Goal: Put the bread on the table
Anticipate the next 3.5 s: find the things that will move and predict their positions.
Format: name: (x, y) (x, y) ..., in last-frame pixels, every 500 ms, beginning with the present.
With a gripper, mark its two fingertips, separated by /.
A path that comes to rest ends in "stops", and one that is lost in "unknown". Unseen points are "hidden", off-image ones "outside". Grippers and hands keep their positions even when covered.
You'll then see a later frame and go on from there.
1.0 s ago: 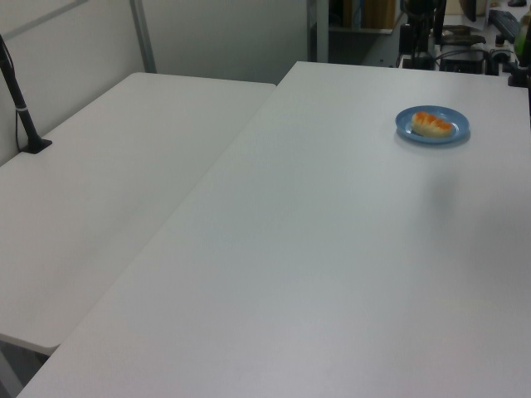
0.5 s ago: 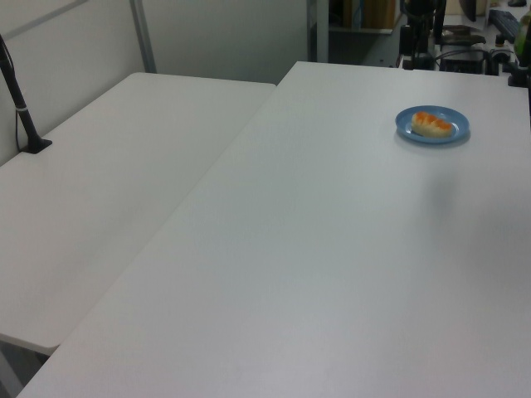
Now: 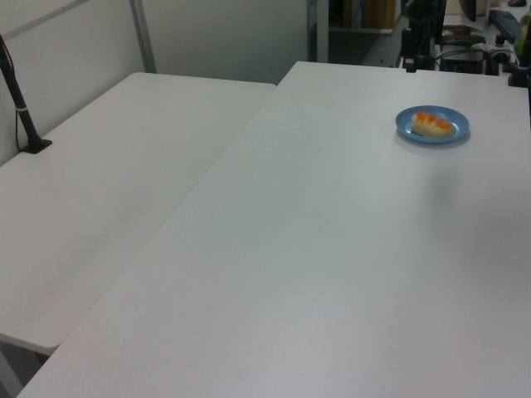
golden bread roll: (431, 125) (431, 125) (431, 125) (430, 125) (412, 94) (378, 84) (356, 112) (354, 114)
gripper: (424, 56)/(411, 72) (430, 82)/(417, 98) (436, 104)/(421, 121) (435, 123)/(427, 132) (413, 93)/(410, 98) (379, 83)/(376, 89) (357, 109)/(352, 120) (360, 69)/(346, 85)

